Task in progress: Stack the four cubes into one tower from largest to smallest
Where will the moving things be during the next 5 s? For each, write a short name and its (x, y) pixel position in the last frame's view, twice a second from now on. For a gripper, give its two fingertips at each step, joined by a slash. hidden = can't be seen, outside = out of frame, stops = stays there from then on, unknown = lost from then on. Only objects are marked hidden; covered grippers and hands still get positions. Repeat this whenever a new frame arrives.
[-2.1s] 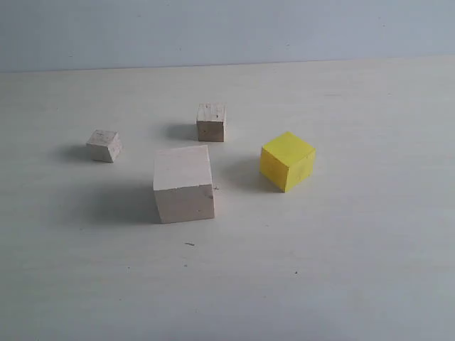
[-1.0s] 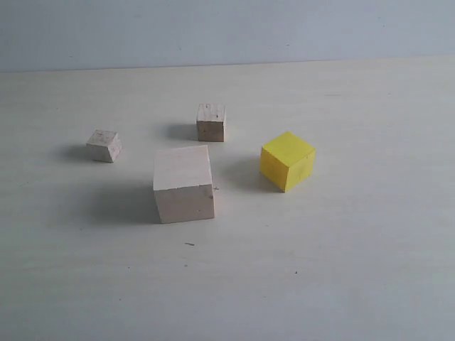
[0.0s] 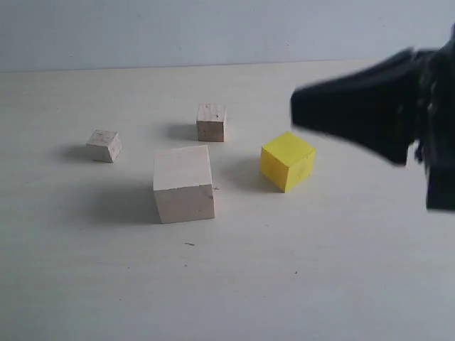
large wooden cube: (183, 184) (183, 184) (183, 184) (183, 184) (183, 184) (183, 184) (183, 184) (183, 184) (183, 183) (183, 180) (183, 175)
robot's right gripper: (291, 108)/(291, 108) (252, 178)/(252, 178) (248, 162)/(248, 162) (250, 97)/(250, 97) (405, 15)/(405, 15) outside (291, 147)/(291, 147) (219, 219)/(219, 219) (171, 224)/(171, 224) (167, 202)/(168, 201) (171, 197)/(171, 197)

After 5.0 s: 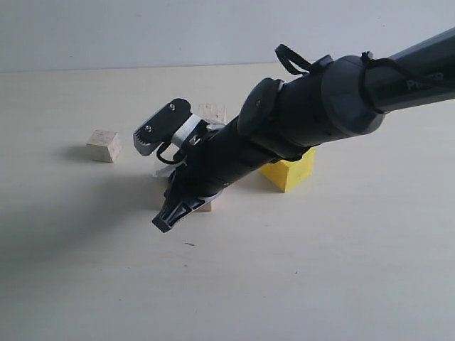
yellow cube: (287, 161) (287, 161) (287, 161) (287, 161) (287, 161) (287, 161) (287, 161) (287, 161) (287, 161) (287, 161) (286, 133)
robot's right gripper: (171, 197)/(171, 197) (179, 194)/(180, 193) (187, 194)/(187, 194) (189, 196)/(189, 196) (187, 197)/(188, 197) (192, 87)/(192, 87) (305, 74)/(305, 74) (278, 139)/(301, 122) (260, 157)/(296, 129) (268, 159)/(304, 132) (278, 157)/(309, 134)

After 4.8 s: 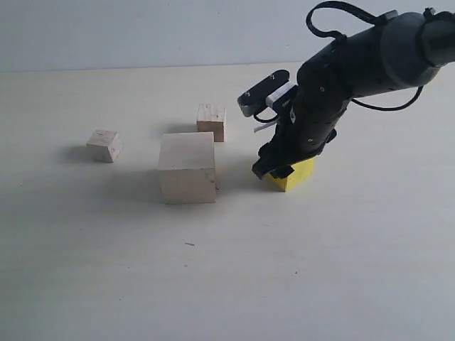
yellow cube: (287, 161) (285, 91) (235, 106) (197, 108) (194, 127) (193, 128) (198, 131) (189, 133) stops
robot's right gripper: (272, 173)/(302, 150) (265, 100)/(304, 80) (200, 101)/(241, 79) (172, 115)/(221, 103) (162, 131)/(211, 128) (166, 124)/(215, 126) (173, 127)/(219, 128) (165, 129)/(212, 129) (166, 133)/(212, 133) stops

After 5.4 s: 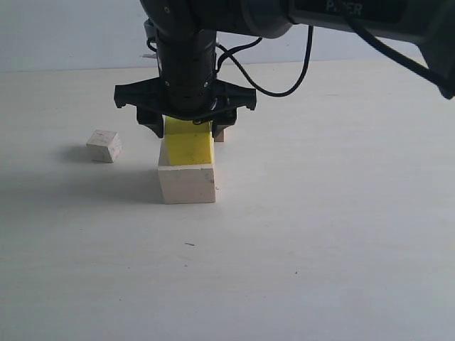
robot's right gripper: (162, 131)/(214, 132) (159, 126)/(211, 129) (163, 65)/(218, 67) (244, 12)/(245, 11) (305, 106)/(305, 106) (272, 103)/(273, 102) (303, 114)/(303, 114) (254, 103)/(257, 95) (248, 121)/(259, 95) (234, 106)/(246, 80) (219, 123)/(230, 95)

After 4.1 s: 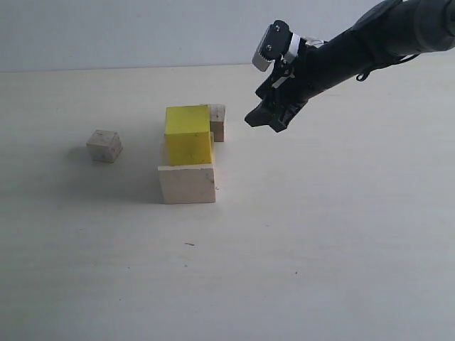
medium wooden cube: (211, 122) (211, 122) (211, 122) (211, 122) (211, 123) (220, 122) (242, 85) (260, 66) (235, 63) (219, 75) (203, 87)
robot's right gripper: (248, 122)/(259, 96) (225, 110)/(236, 82) (216, 122)/(228, 94) (213, 125)/(225, 99) (204, 129)/(215, 104) (213, 132)/(221, 111) (238, 91)/(252, 70) (251, 65)/(271, 48) (232, 66)/(247, 42) (204, 74)/(210, 37) (192, 82)/(193, 51)

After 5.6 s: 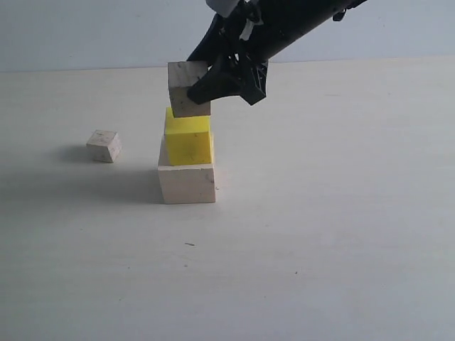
medium wooden cube: (189, 89) (177, 101) (183, 99) (183, 101) stops
robot's right gripper: (192, 97)/(192, 67) (180, 108)/(180, 77) (185, 108)/(186, 77) (185, 109)/(186, 79) (185, 109)/(187, 80) (184, 107)/(188, 79) (184, 108)/(187, 79) (184, 109)/(188, 79) (188, 110)/(191, 79) (184, 107)/(189, 77) (178, 81)/(186, 51)

